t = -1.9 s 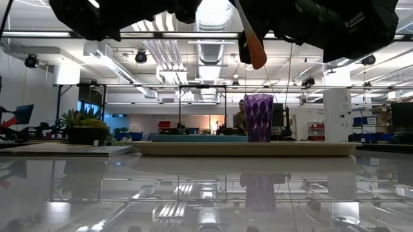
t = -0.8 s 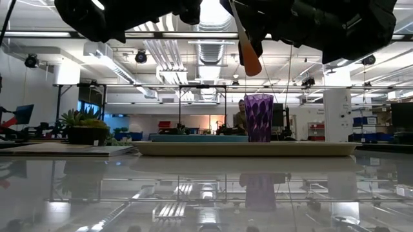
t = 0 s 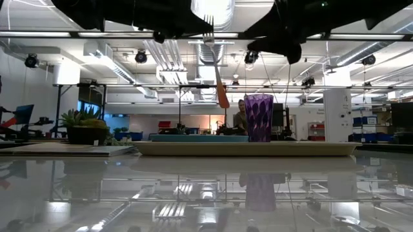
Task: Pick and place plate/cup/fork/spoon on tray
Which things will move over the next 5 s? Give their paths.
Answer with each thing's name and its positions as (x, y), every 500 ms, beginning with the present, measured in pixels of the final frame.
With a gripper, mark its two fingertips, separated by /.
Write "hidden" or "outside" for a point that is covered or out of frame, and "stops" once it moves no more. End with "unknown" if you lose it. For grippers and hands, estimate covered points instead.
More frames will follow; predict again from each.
fork with orange handle: (216, 62) (216, 61) (218, 60) (221, 57) (224, 57) (233, 60) (251, 93) (267, 117) (276, 126) hidden hidden
robot's left gripper: (208, 27)/(208, 27) (208, 27)/(208, 27) (208, 28)/(208, 28) (208, 24)/(208, 23) (208, 24)/(208, 24) (204, 26)/(205, 26) (183, 14)/(187, 9) (151, 4)/outside outside stops
robot's right gripper: (244, 34)/(247, 44) (225, 47)/(232, 51) (214, 55)/(224, 56) (213, 58)/(222, 60) (217, 59)/(218, 59) (225, 59)/(225, 60) (245, 95)/(245, 95) (262, 121)/(262, 121) (269, 128)/(270, 128) (274, 131)/(279, 133) (280, 136)/(280, 136)

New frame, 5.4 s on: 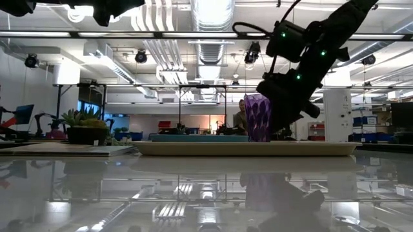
robot's right gripper: (269, 131)/(269, 131) (268, 147)/(268, 147) (277, 140)/(278, 140) (299, 141)/(299, 141) (303, 150)/(303, 150) (293, 146)/(293, 146) (303, 149)/(304, 149) (277, 139)/(277, 139) (266, 140)/(266, 140) (270, 147)/(270, 147) (269, 144)/(270, 144)

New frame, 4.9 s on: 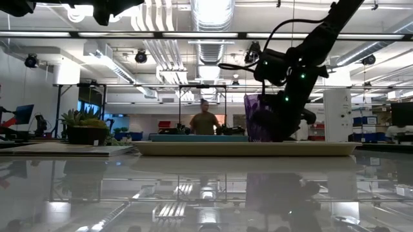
robot's right gripper: (274, 146)/(274, 146) (266, 152)/(266, 152) (274, 147)/(274, 147) (270, 145)/(270, 145) (276, 149)/(277, 149) (282, 148)/(282, 148) (273, 139)/(273, 138) (274, 149)/(275, 149) (283, 153)/(283, 153) (289, 148)/(289, 148) (302, 127)/(303, 127)

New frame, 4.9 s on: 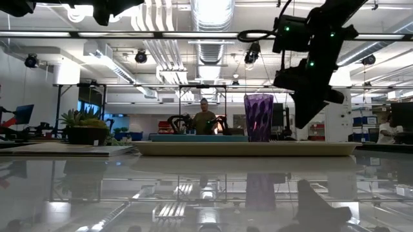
robot's left gripper: outside outside outside outside outside (125, 13)/(123, 11) (87, 13)/(86, 12) (91, 31)/(90, 31) (97, 39)/(96, 38) (98, 42)/(97, 41) (98, 43)/(98, 42)
robot's right gripper: (296, 127)/(297, 127) (323, 150)/(324, 150) (312, 144)/(313, 144) (314, 151)/(315, 151) (313, 141)/(314, 141) (257, 78)/(257, 78) (282, 72)/(282, 72) (317, 42)/(316, 42) (336, 20)/(336, 20) (324, 37)/(324, 37) (324, 38)/(324, 38)

